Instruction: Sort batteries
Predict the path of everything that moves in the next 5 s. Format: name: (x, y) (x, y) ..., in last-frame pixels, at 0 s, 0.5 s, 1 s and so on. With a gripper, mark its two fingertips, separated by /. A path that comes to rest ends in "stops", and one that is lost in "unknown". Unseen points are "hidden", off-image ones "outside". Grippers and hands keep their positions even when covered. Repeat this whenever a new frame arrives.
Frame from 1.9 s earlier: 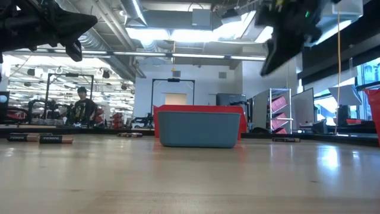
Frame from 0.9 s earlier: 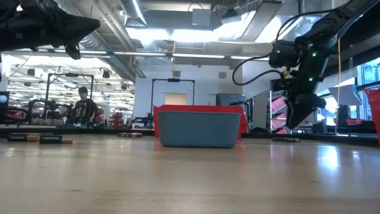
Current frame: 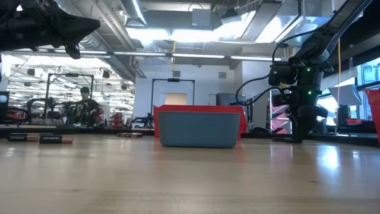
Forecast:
black and copper battery: (291, 140) (273, 124) (232, 90) (194, 105) hidden hidden hidden hidden hidden hidden hidden
black and copper battery: (291, 140) (291, 140) (291, 140) (291, 140) (291, 140) (291, 140) (291, 140) (291, 140) (291, 140) (292, 140) (286, 129)
robot's right gripper: (297, 143)/(295, 142) (290, 142)/(290, 142) (232, 89)/(232, 90) (198, 105)/(198, 105) (207, 135)/(207, 135) (206, 138)/(205, 140) (206, 76)/(204, 80) (282, 106)/(282, 108) (290, 134)/(291, 133) (296, 144)/(296, 144) (291, 130)/(290, 130)

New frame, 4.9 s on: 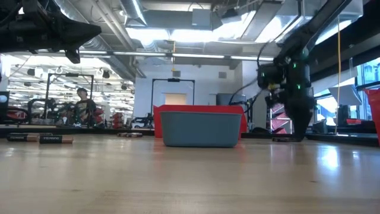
black and copper battery: (294, 139) (252, 89) (202, 81) hidden hidden hidden hidden hidden hidden hidden hidden
black and copper battery: (283, 140) (289, 140) (297, 141) (305, 142) (311, 143) (313, 143) (311, 143) (310, 143) (277, 115) (245, 87) (219, 84)
robot's right gripper: (298, 138)/(298, 138) (255, 89)/(255, 89) (205, 85)/(205, 85) (203, 125)/(202, 125) (219, 92)/(215, 94) (301, 110)/(295, 112) (315, 140)/(308, 138) (311, 148)/(310, 147) (299, 131)/(299, 131) (245, 69)/(245, 70) (217, 94)/(217, 94)

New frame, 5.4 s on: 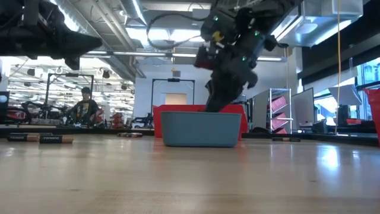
robot's left gripper: (101, 45)/(101, 45) (100, 57)/(100, 57) stops
robot's right gripper: (205, 119)/(205, 119) (202, 132)/(202, 132) (200, 139)/(199, 139) (217, 86)/(212, 87) (268, 111)/(266, 110) (275, 135)/(275, 133) (279, 136)/(278, 135) (264, 117)/(268, 119) (269, 129)/(272, 126) (276, 135)/(279, 133) (279, 145)/(279, 145)

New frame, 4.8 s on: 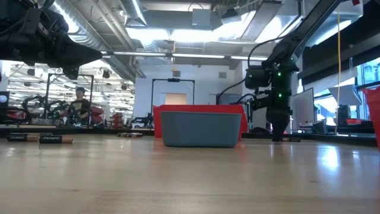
black and copper battery: (280, 139) (283, 139) (248, 100) hidden hidden hidden hidden hidden hidden hidden hidden
robot's right gripper: (279, 145)/(280, 142) (283, 141)/(283, 141) (243, 99)/(243, 99) (196, 118)/(196, 118) (204, 129)/(201, 130) (246, 90)/(243, 89) (288, 132)/(291, 130) (293, 138)/(296, 136) (296, 136)/(299, 134) (281, 125)/(284, 123) (277, 87)/(277, 87)

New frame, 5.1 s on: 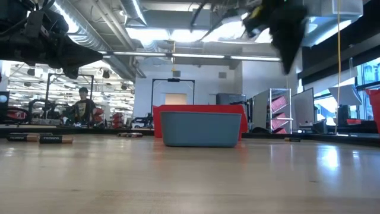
black and copper battery: (292, 140) (292, 140) (292, 140) (292, 140) (292, 140) (292, 140) (292, 140) (293, 140) (295, 140) (303, 140) (314, 141)
red plastic bin: (377, 115) (376, 117) (374, 119) stops
robot's right gripper: (290, 73)/(289, 74) outside outside outside (336, 74)/(336, 74) (343, 110)/(343, 110) (276, 96)/(276, 95) (279, 124)/(287, 123) (285, 143)/(289, 142) (291, 143)/(291, 143) (309, 133)/(313, 131)

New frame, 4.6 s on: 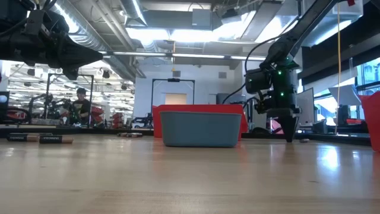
black and copper battery: (305, 140) (316, 141) (327, 142) (327, 143) (318, 135) (265, 97) hidden hidden hidden hidden hidden
robot's right gripper: (289, 142)/(289, 142) (313, 132)/(318, 129) (334, 145)/(344, 143) (334, 147)/(338, 146) (329, 143)/(330, 143) (274, 101)/(274, 101) (203, 103)/(203, 103) (211, 130)/(210, 130) (208, 101)/(206, 102) (195, 97)/(198, 97) (202, 109)/(206, 108)

